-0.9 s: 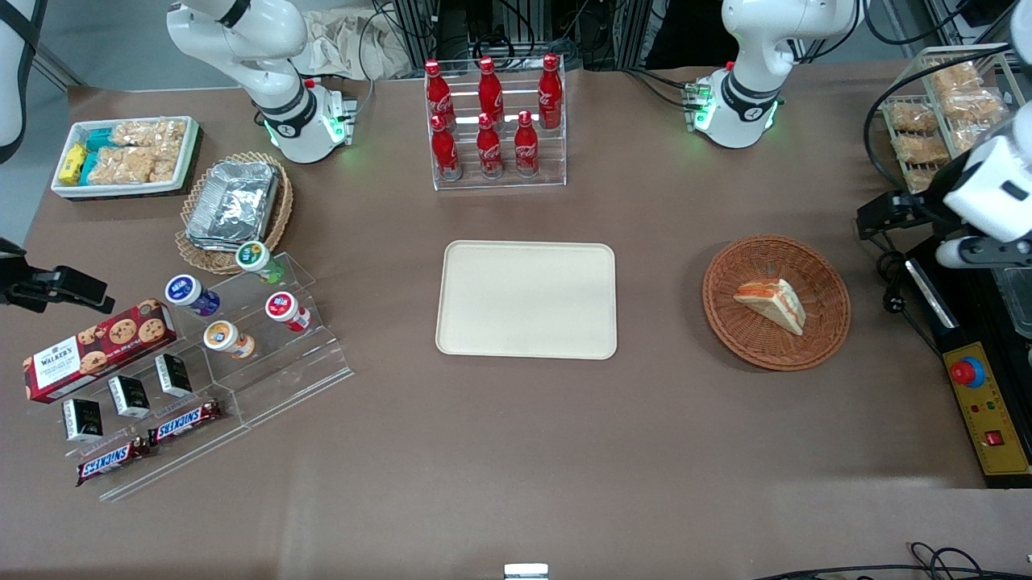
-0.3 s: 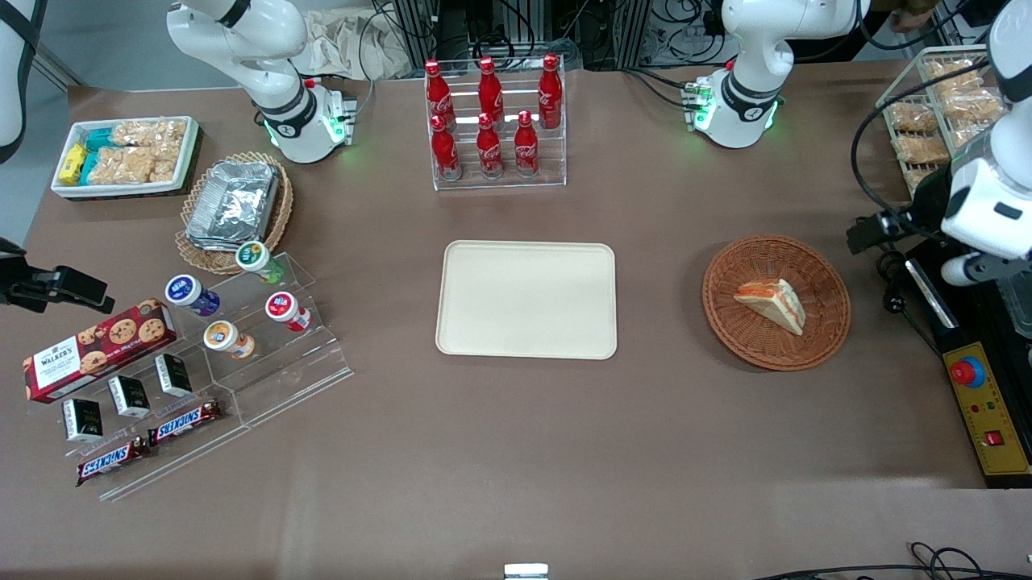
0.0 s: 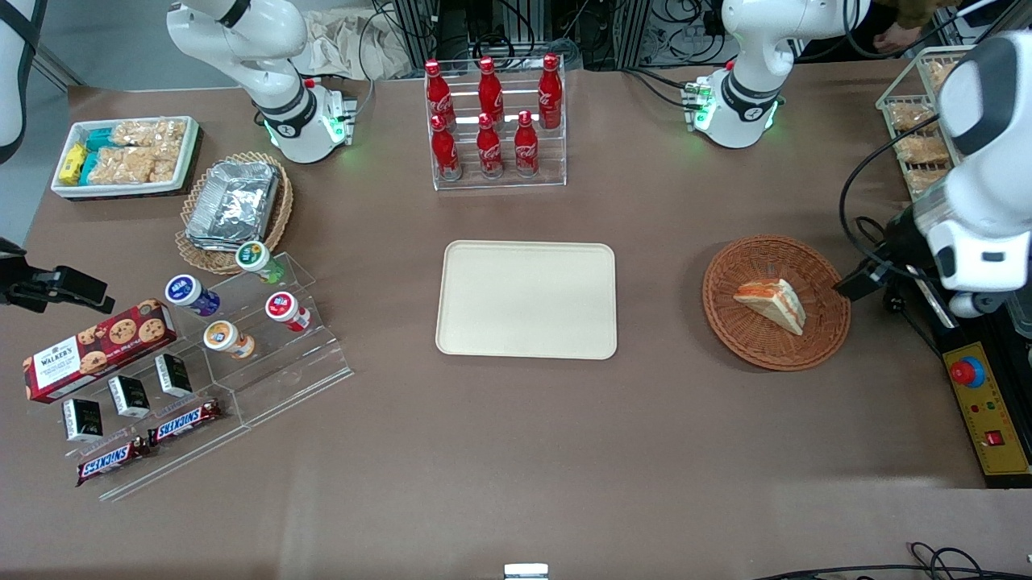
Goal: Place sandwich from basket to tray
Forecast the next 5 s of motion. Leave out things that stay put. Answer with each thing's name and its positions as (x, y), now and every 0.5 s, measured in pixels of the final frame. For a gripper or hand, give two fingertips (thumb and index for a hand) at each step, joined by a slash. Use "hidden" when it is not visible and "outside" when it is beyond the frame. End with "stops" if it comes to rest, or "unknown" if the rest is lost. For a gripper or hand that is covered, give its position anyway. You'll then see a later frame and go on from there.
wrapped triangular sandwich: (774, 303) (774, 303) (774, 303) (774, 303) (776, 306) (791, 298) (788, 272) (682, 264) (626, 282) (607, 293) (595, 301)
human hand on the left: outside outside outside outside outside outside (714, 45)/(705, 54) (657, 41)/(644, 49) (592, 50)/(578, 59) (478, 44)/(470, 54) (421, 43)/(415, 54)
gripper: (843, 290)/(881, 253) (802, 307)/(823, 267) (786, 310)/(803, 273) (771, 315)/(785, 281) (770, 310)/(776, 294) (786, 307)/(789, 297) (791, 264)/(800, 256) (673, 240)/(684, 237) (617, 259)/(627, 259) (595, 279)/(604, 279) (580, 290)/(600, 289)

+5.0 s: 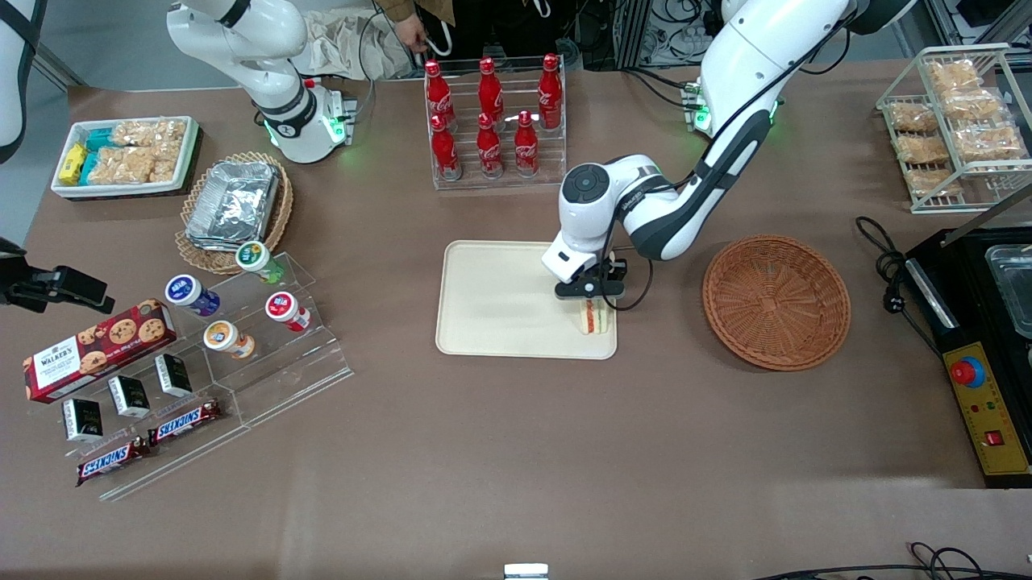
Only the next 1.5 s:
human hand on the left: (424, 43)/(418, 55) (438, 22)/(431, 32) (507, 18)/(501, 29) (515, 16)/(508, 28)
human hand on the right: outside (563, 11)/(568, 19) (604, 10)/(609, 17) (620, 10)/(627, 16)
gripper: (579, 290)/(601, 289) (575, 300)/(619, 291) (626, 293)/(677, 270) (791, 241)/(852, 221)

